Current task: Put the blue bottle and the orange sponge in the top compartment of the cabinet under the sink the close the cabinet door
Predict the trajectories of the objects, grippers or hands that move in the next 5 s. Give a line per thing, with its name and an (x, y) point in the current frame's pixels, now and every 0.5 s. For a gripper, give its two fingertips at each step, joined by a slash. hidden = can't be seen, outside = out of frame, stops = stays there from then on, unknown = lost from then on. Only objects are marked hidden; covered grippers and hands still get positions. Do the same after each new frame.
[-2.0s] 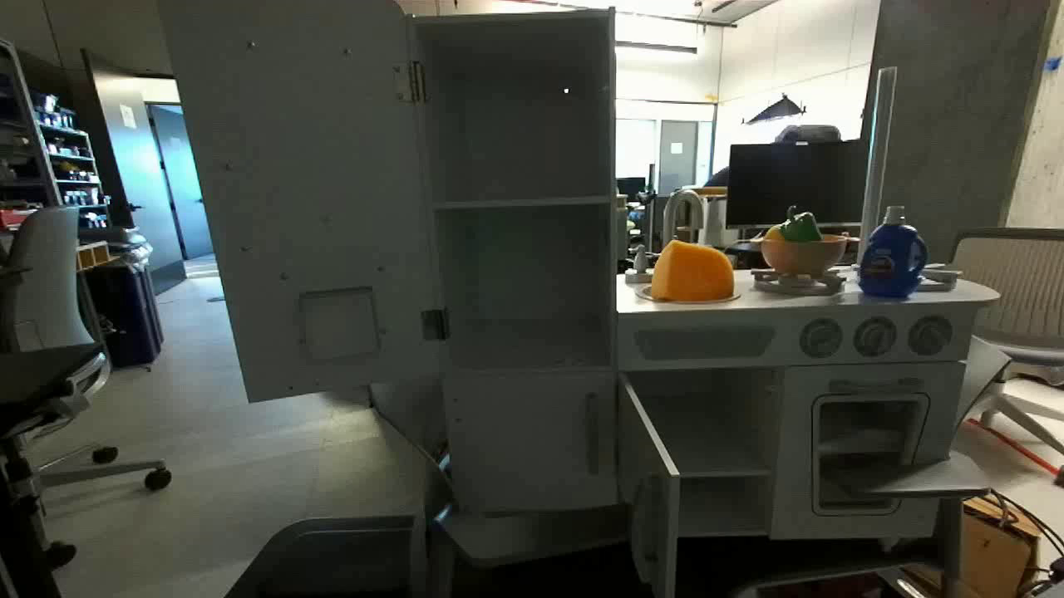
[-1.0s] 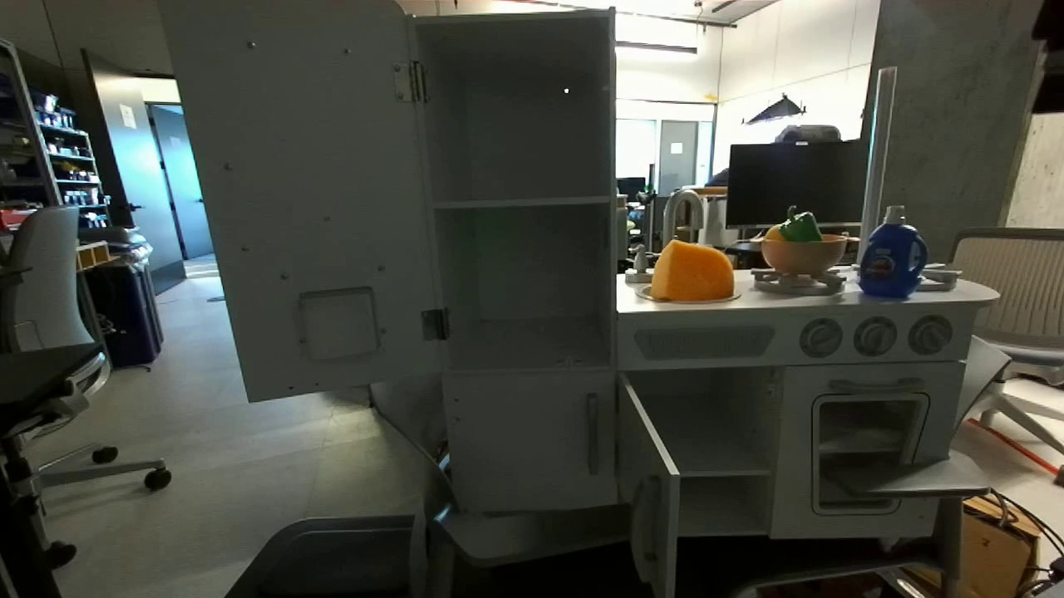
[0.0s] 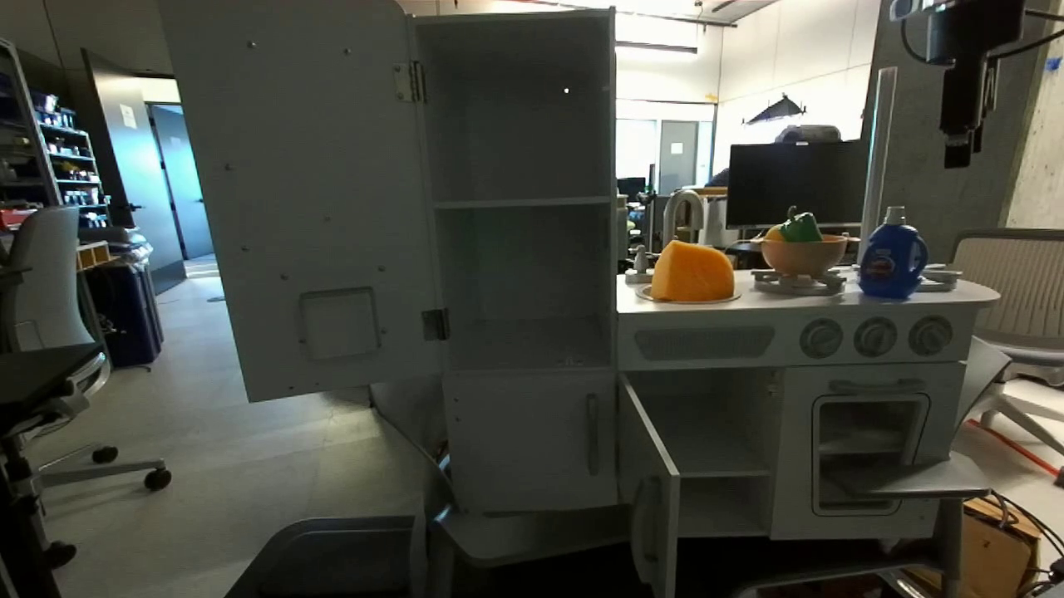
blue detergent bottle: (891, 257) (891, 257) (891, 257) (891, 257) (891, 257) (896, 254) (909, 228) (947, 167) (991, 186) (942, 314) (866, 342)
robot gripper: (956, 166)/(974, 151) (942, 195)/(961, 181) (928, 224)/(948, 211) (910, 243)/(928, 230) (889, 249)/(909, 234) (897, 244)/(908, 234) (914, 218)/(922, 209) (953, 154)/(960, 145) (1001, 164)/(996, 156) (948, 303)/(951, 289) (864, 336)/(871, 324)

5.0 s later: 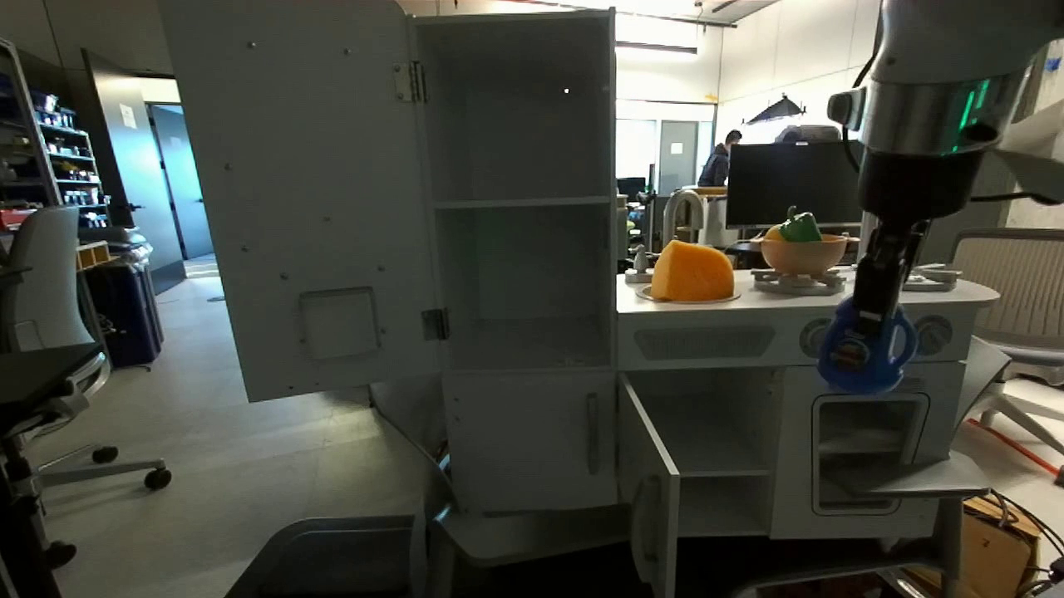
blue detergent bottle: (866, 342) (783, 387) (743, 415) (726, 427) (715, 434) hidden hidden hidden hidden hidden (685, 440)
robot gripper: (864, 336)/(871, 324) (772, 382)/(785, 374) (731, 422)/(745, 411) (724, 443)/(733, 425) (719, 463)/(726, 438) (704, 470)/(712, 444) (690, 458)/(700, 434) (687, 458)/(697, 434) (682, 479)/(694, 429) (683, 498)/(693, 439) (683, 484)/(699, 444)

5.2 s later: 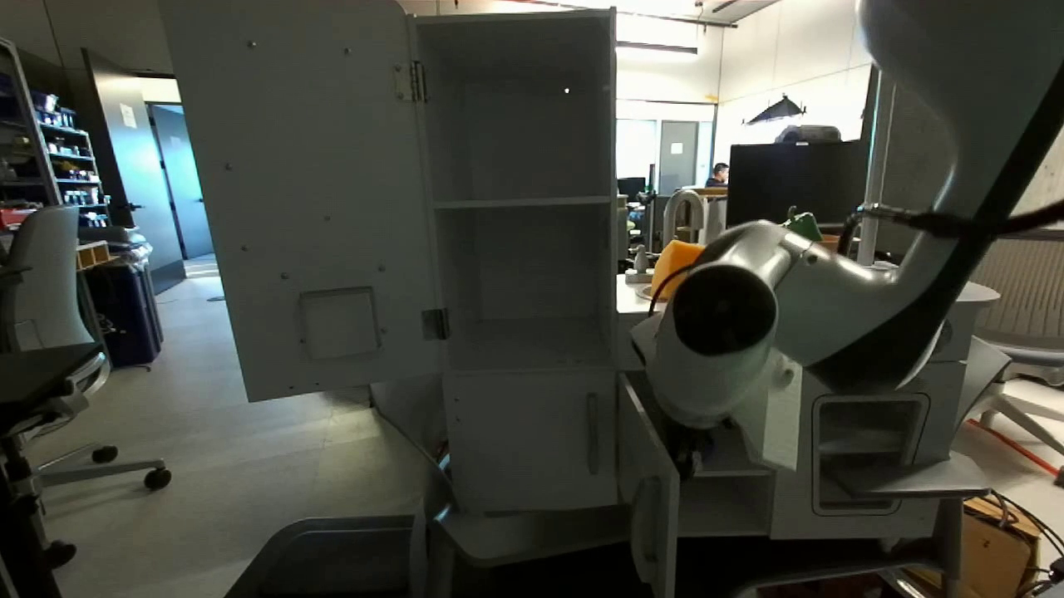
robot gripper: (683, 475)/(702, 445) (707, 364)/(718, 351) (715, 241)/(748, 228) (697, 242)/(734, 230) (682, 245)/(722, 234) (684, 263)/(724, 247) (673, 280)/(713, 262) (668, 284)/(708, 268) (665, 288)/(701, 273) (661, 293)/(694, 279) (665, 277)/(696, 264)

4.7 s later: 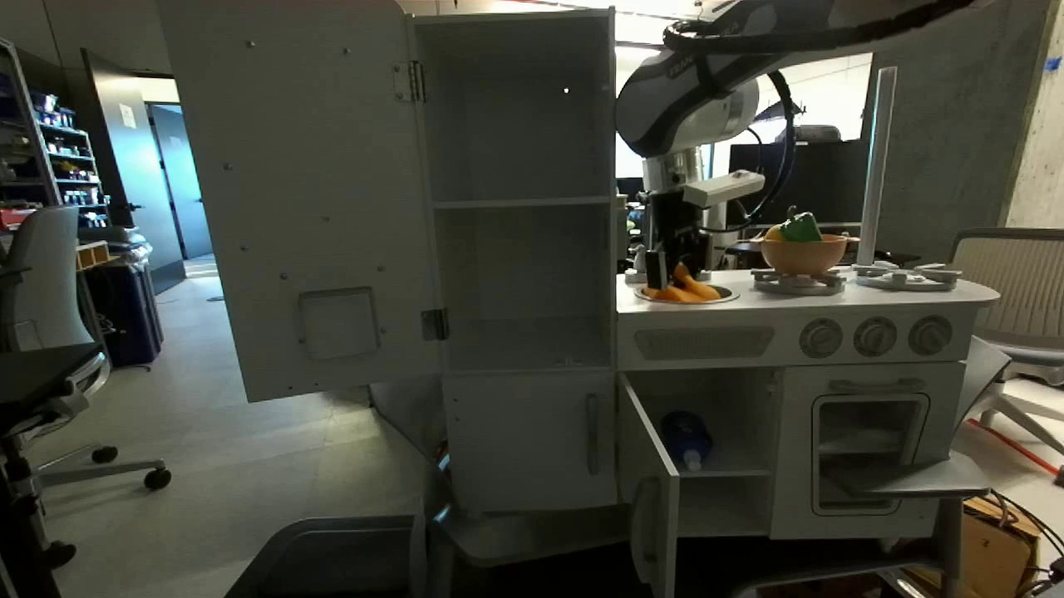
orange sponge: (682, 289) (688, 272) (733, 196) (749, 201) (765, 206) (779, 229) (816, 279) (844, 393) (820, 402) (787, 406) (714, 439)
robot gripper: (660, 294)/(692, 281) (670, 266)/(701, 253) (721, 191)/(743, 181) (746, 193)/(751, 185) (771, 195)/(758, 188) (793, 217)/(772, 209) (841, 272)/(813, 261) (879, 402)/(847, 378) (840, 418)/(827, 391) (793, 428)/(799, 400) (713, 464)/(721, 433)

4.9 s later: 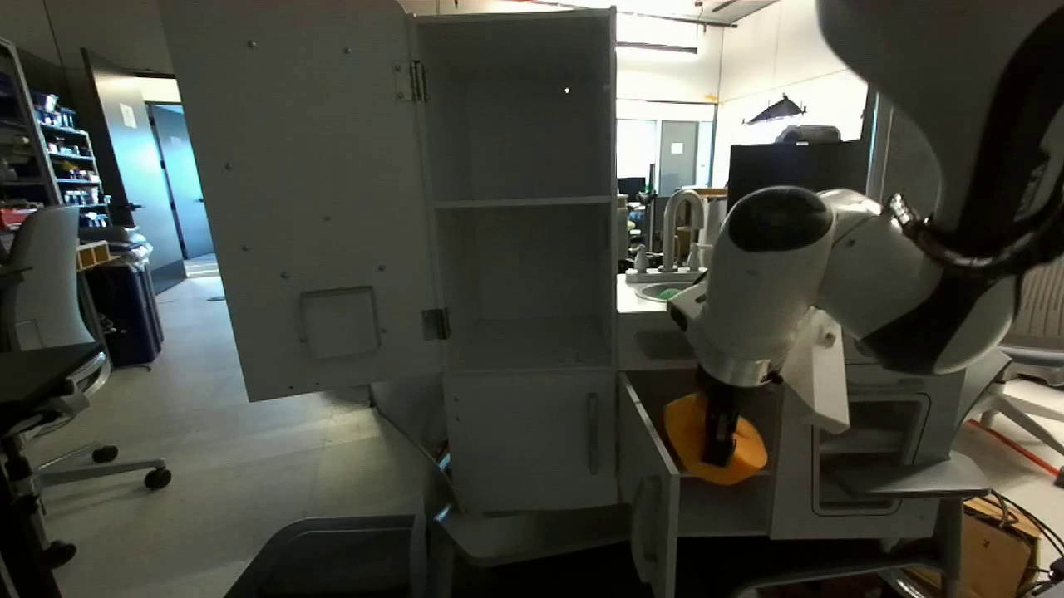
orange sponge: (715, 439) (710, 443) (680, 439) (630, 436) (585, 435) hidden hidden hidden hidden hidden hidden
robot gripper: (713, 463)/(721, 432) (709, 468)/(715, 437) (676, 461)/(683, 432) (628, 456)/(636, 429) (587, 456)/(595, 429) (586, 464)/(594, 438) (585, 473)/(594, 446) stops

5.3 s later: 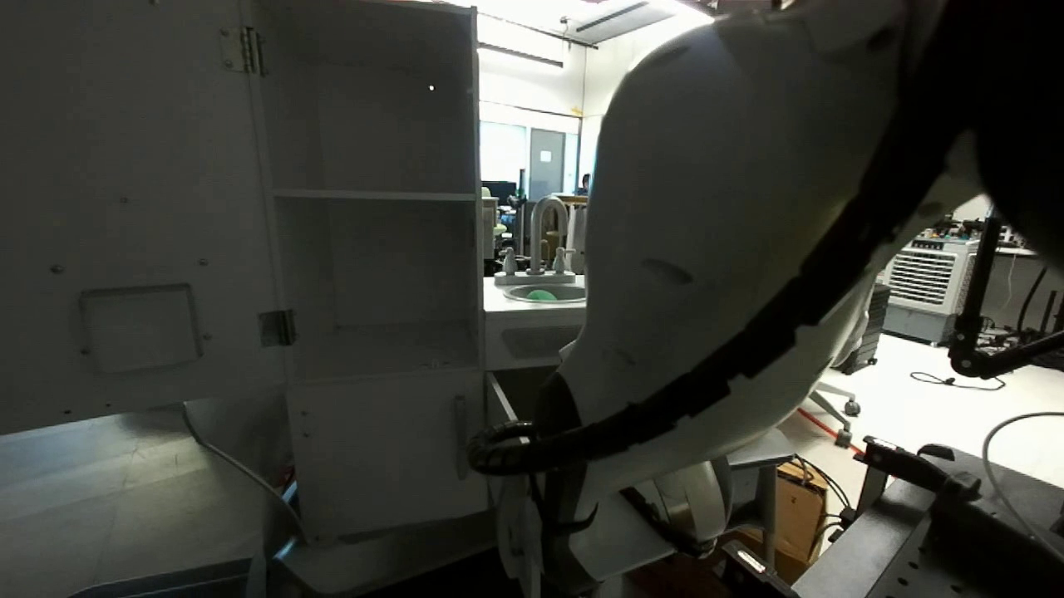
orange sponge: hidden hidden hidden hidden hidden (409, 414) (450, 429) (439, 456) (421, 459) (393, 452) (376, 452)
robot gripper: (585, 472)/(593, 445) (574, 472)/(582, 445) (404, 468)/(412, 440) (410, 455)/(416, 428) (416, 441)/(420, 415) (426, 430)/(427, 405) (471, 448)/(465, 422) (456, 476)/(454, 449) (432, 482)/(433, 454) (400, 473)/(403, 445) (381, 473)/(386, 445)

